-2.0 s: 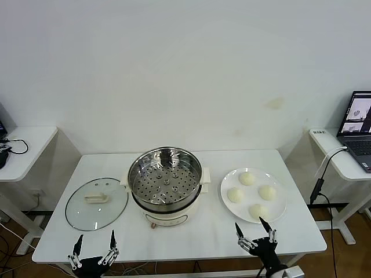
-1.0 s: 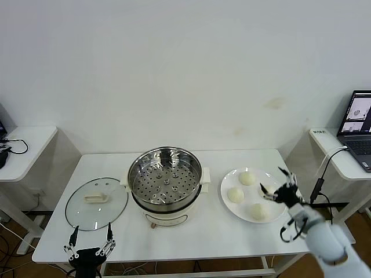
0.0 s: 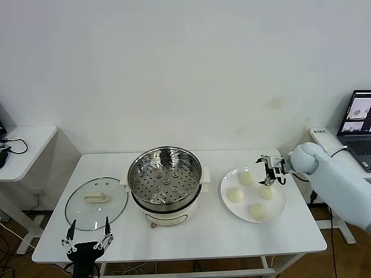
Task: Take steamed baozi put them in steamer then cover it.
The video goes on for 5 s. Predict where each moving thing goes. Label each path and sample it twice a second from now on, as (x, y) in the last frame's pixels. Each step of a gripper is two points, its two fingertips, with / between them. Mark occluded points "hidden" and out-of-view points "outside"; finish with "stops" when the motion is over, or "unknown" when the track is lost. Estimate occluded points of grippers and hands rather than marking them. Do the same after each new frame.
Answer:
white baozi: (247, 178) (247, 178) (247, 178) (245, 171) (243, 164) (241, 158) (207, 137) (175, 149) (169, 158) (165, 164) (164, 163)
robot's left gripper: (77, 221)/(108, 218) (73, 220)/(105, 217) (73, 221)/(104, 217) (73, 221)/(104, 217) (73, 221)/(104, 217) (76, 218)/(107, 215) (74, 216)/(104, 213) (68, 214)/(100, 210) (68, 214)/(99, 210) (71, 213)/(101, 209) (71, 212)/(101, 208)
robot's right gripper: (257, 165)/(259, 183) (249, 166)/(253, 183) (246, 170)/(249, 186) (247, 172)/(250, 185) (248, 168)/(250, 180) (235, 146)/(237, 160) (196, 131)/(201, 146) (167, 144)/(176, 157) (160, 157)/(172, 166) (158, 159)/(171, 167) (159, 148)/(176, 161)

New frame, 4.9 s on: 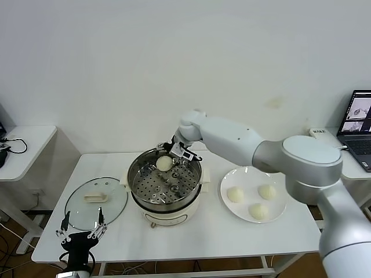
white baozi: (235, 195) (235, 195) (235, 195) (235, 195) (235, 195) (234, 195) (233, 193) (235, 177) (211, 151) (188, 159) (165, 168)
robot's left gripper: (71, 212)/(101, 209) (70, 210)/(101, 207) (73, 211)/(103, 209) (72, 212)/(102, 210) (69, 213)/(100, 211) (70, 214)/(100, 212) (69, 214)/(100, 211) (70, 211)/(101, 209) (69, 208)/(100, 207) (63, 210)/(95, 207) (63, 209)/(95, 207)
robot's right gripper: (158, 152)/(175, 164) (180, 138)/(191, 157) (230, 158)/(236, 179) (244, 176)/(250, 197) (238, 183)/(243, 201) (234, 187)/(238, 204) (235, 187)/(238, 200) (233, 167)/(236, 181) (203, 143)/(205, 159) (165, 153)/(166, 168) (148, 164)/(149, 179)

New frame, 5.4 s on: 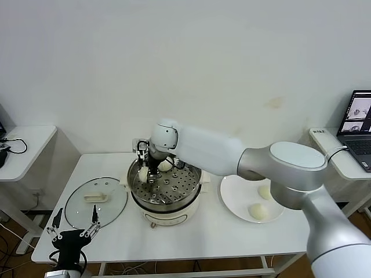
white baozi: (259, 211) (259, 211) (259, 211) (259, 211) (259, 211) (259, 211) (259, 211) (259, 211) (259, 208) (252, 188) (225, 162)
robot's left gripper: (63, 209)/(96, 206) (63, 209)/(95, 206) (65, 207)/(98, 204) (69, 208)/(101, 207) (70, 212)/(101, 211) (69, 213)/(100, 212) (69, 214)/(99, 212) (69, 214)/(100, 213) (69, 214)/(100, 212) (69, 211)/(100, 209) (67, 208)/(99, 206)
robot's right gripper: (148, 168)/(148, 184) (150, 161)/(152, 181) (184, 147)/(190, 167) (237, 162)/(244, 183) (260, 187)/(268, 208) (261, 198)/(268, 218) (254, 199)/(259, 218) (256, 203)/(260, 219) (258, 203)/(261, 216) (251, 181)/(254, 194) (228, 145)/(231, 159)

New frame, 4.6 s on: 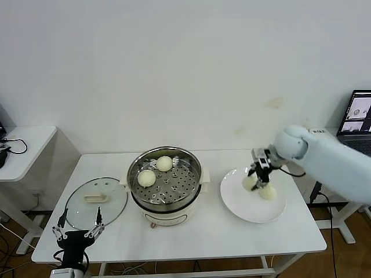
white baozi: (250, 183) (219, 157) (187, 159) (166, 178) (161, 189) (159, 194) stops
robot's left gripper: (69, 210)/(100, 209) (67, 207)/(98, 205) (60, 207)/(92, 205) (55, 208)/(88, 204) (54, 207)/(87, 203) (54, 206)/(87, 202) (54, 204)/(87, 200) (59, 200)/(92, 198) (63, 201)/(95, 200) stops
robot's right gripper: (248, 175)/(251, 188) (220, 141)/(223, 155) (178, 151)/(184, 164) (161, 176)/(171, 187) (155, 187)/(168, 196) (150, 190)/(168, 200) (155, 168)/(174, 182) (199, 153)/(211, 172) (250, 167)/(258, 187) (267, 180)/(273, 199) (267, 181)/(272, 198)

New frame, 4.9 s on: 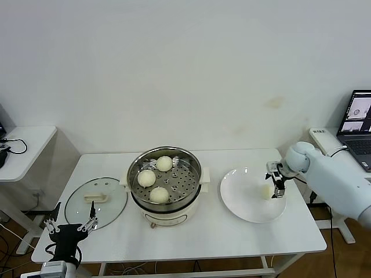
white baozi: (267, 192) (267, 192) (266, 185) (258, 172) (225, 146) (184, 155) (178, 174) (181, 177) stops
robot's left gripper: (62, 203)/(94, 202) (61, 203)/(93, 202) (61, 203)/(93, 202) (60, 200)/(93, 199) (61, 197)/(93, 197) (58, 196)/(91, 196) (58, 196)/(91, 195) (58, 196)/(91, 195) (58, 195)/(91, 194) (58, 195)/(92, 194) (62, 193)/(95, 193)
robot's right gripper: (267, 180)/(272, 198) (268, 182)/(271, 199) (268, 184)/(270, 198) (261, 167)/(263, 181) (225, 135)/(228, 150) (182, 148)/(184, 164) (179, 168)/(181, 183) (183, 170)/(184, 185) (182, 163)/(183, 183) (179, 146)/(177, 167) (189, 129)/(177, 148)

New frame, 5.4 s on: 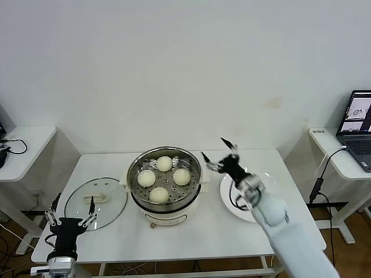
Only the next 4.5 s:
glass lid with cream handle: (96, 204) (96, 204) (96, 204) (96, 204) (96, 204) (96, 204) (96, 203) (95, 202) (90, 200) (83, 196)
robot's left gripper: (62, 195)/(94, 197) (69, 191)/(88, 203) (77, 191)/(84, 206) (85, 187)/(90, 202) (90, 185)/(94, 200) (89, 180)/(92, 195) (89, 175)/(92, 190) (90, 178)/(93, 189) (89, 184)/(90, 186) (78, 178)/(79, 180)
robot's right gripper: (220, 137)/(201, 149) (272, 171)/(249, 176) (291, 194)/(266, 196) (296, 204)/(270, 205) (295, 210)/(270, 211) (293, 215)/(268, 215) (290, 217)/(266, 217) (289, 218)/(264, 218) (286, 217)/(262, 218) (280, 213)/(256, 216)

